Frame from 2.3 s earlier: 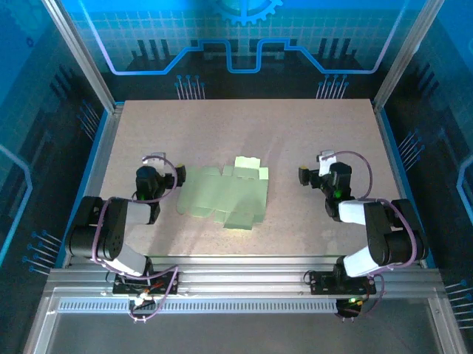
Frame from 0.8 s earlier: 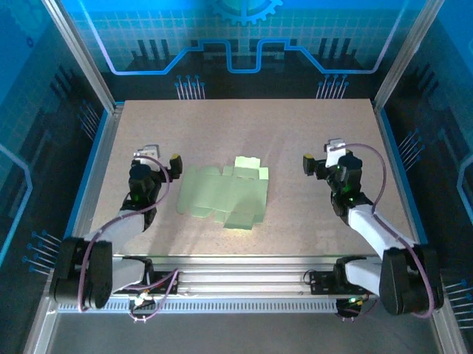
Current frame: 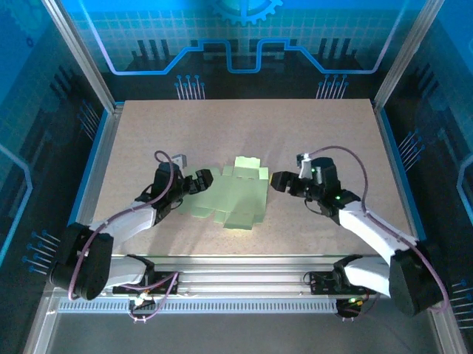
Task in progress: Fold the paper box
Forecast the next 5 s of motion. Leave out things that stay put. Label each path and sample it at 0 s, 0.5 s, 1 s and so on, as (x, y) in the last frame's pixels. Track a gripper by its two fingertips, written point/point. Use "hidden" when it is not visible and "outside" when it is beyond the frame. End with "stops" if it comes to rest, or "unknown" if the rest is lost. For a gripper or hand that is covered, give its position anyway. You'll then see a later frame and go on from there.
light green paper box: (225, 192) (226, 192) (226, 192) (236, 192) (257, 192) (261, 192) (261, 193) (253, 185) (247, 192) stops
robot's left gripper: (188, 179)/(208, 174) (191, 183)/(210, 178) (191, 184)/(211, 178) (191, 183)/(212, 178) (202, 191)/(220, 189) (207, 190)/(226, 187) (206, 189)/(226, 186) (213, 162)/(234, 168) (248, 148)/(254, 161) (253, 150)/(256, 163) (256, 154)/(257, 160)
robot's right gripper: (272, 178)/(285, 180) (262, 195)/(271, 198) (262, 197)/(262, 197) (268, 187)/(269, 187) (291, 178)/(292, 178) (293, 179)/(293, 178) (290, 180)/(290, 179) (287, 171)/(288, 171) (279, 174)/(279, 174) stops

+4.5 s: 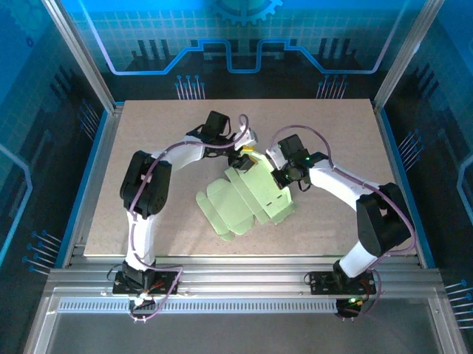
light green paper box: (246, 192) (247, 194) (248, 195) (247, 193) (242, 190) (241, 189) (241, 187) (240, 186) (239, 186) (238, 186) (242, 187)
robot's left gripper: (253, 150)/(256, 163) (256, 154)/(258, 160) (258, 161)/(259, 162) (260, 164)/(262, 166) (256, 163)/(262, 167) (241, 144)/(248, 143) (249, 156)/(251, 155) (256, 161)/(258, 160) (261, 162)/(261, 162) (264, 158)/(264, 158) (246, 155)/(253, 151)

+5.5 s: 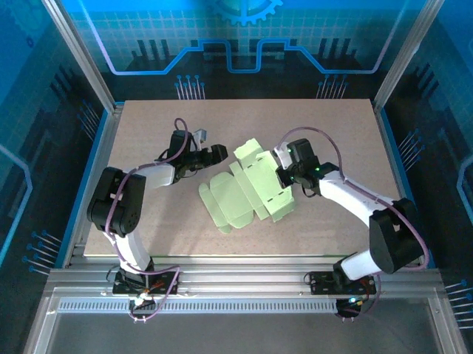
light green paper box: (247, 187) (246, 189) (246, 190) (247, 190) (248, 192) (251, 196) (256, 197) (261, 197) (260, 194) (257, 192) (254, 192)
robot's left gripper: (213, 158)/(227, 153) (222, 167)/(232, 166) (228, 167)/(232, 166) (230, 167)/(232, 167) (232, 168)/(233, 168) (238, 179)/(239, 179) (243, 180)/(244, 180) (250, 187)/(251, 187) (252, 183)/(253, 185) (250, 173)/(258, 187) (232, 149)/(247, 162)

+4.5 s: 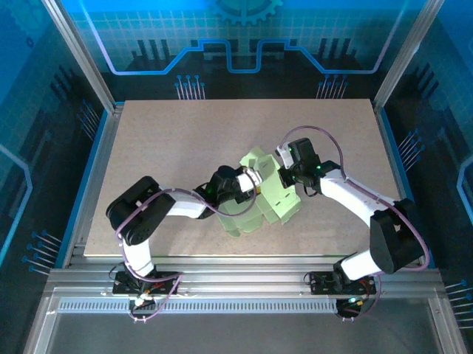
robot's left gripper: (250, 172)/(258, 186) (232, 150)/(247, 162) (249, 150)/(254, 160) (255, 161)/(258, 166) (255, 161)/(258, 166) (256, 156)/(259, 161) (257, 159)/(258, 162) (257, 161)/(257, 161) (256, 167)/(256, 168) (257, 158)/(257, 159) (256, 163)/(256, 163)
robot's right gripper: (284, 171)/(284, 171) (283, 172)/(283, 172) (280, 172)/(280, 172) (278, 173)/(279, 173) (277, 172)/(277, 172) (276, 172)/(277, 172) (276, 172)/(277, 172) (276, 172)/(277, 172) (274, 168)/(286, 162) (282, 163)/(292, 164) (276, 166)/(285, 167)

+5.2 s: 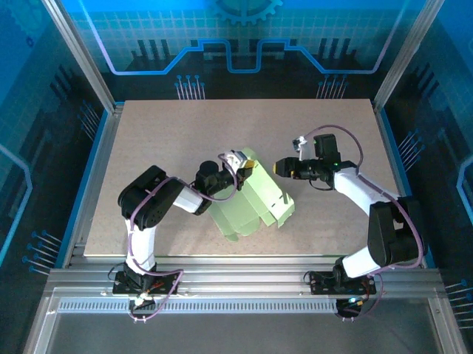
robot's left gripper: (253, 164)/(253, 164) (252, 164)/(252, 164) (251, 170)/(251, 170) (250, 169)/(251, 169) (250, 169)/(251, 169) (250, 169)/(250, 169) (250, 169)/(250, 169) (250, 169)/(250, 169) (248, 166)/(253, 171) (224, 155)/(237, 163) (193, 149)/(212, 151)
robot's right gripper: (274, 168)/(283, 169) (270, 175)/(278, 174) (269, 177)/(278, 175) (269, 181)/(276, 176) (271, 188)/(276, 183) (270, 185)/(273, 180) (270, 183)/(273, 179) (273, 180)/(273, 180) (273, 177)/(274, 176) (275, 172)/(275, 172) (279, 171)/(279, 171)

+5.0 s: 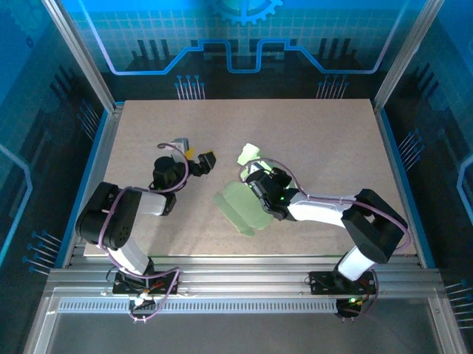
light green paper box: (256, 192) (259, 187) (256, 192) (255, 194) (249, 192) (242, 189) (235, 187) (235, 187) (237, 187) (240, 187) (241, 188)
robot's left gripper: (193, 149)/(212, 151) (190, 147)/(209, 146) (190, 149)/(210, 148) (199, 145)/(214, 143) (192, 150)/(206, 146) (180, 153)/(193, 145) (186, 137)/(195, 131) (206, 147)/(213, 144) (210, 157)/(216, 153) (213, 159)/(218, 157) (217, 163)/(221, 162)
robot's right gripper: (279, 171)/(279, 171) (278, 167)/(278, 167) (273, 172)/(273, 172) (272, 174)/(272, 174) (256, 168)/(256, 168) (246, 165)/(245, 165) (245, 164)/(245, 164) (245, 164)/(245, 164) (247, 162)/(247, 162) (252, 162)/(252, 162) (253, 163)/(253, 162)

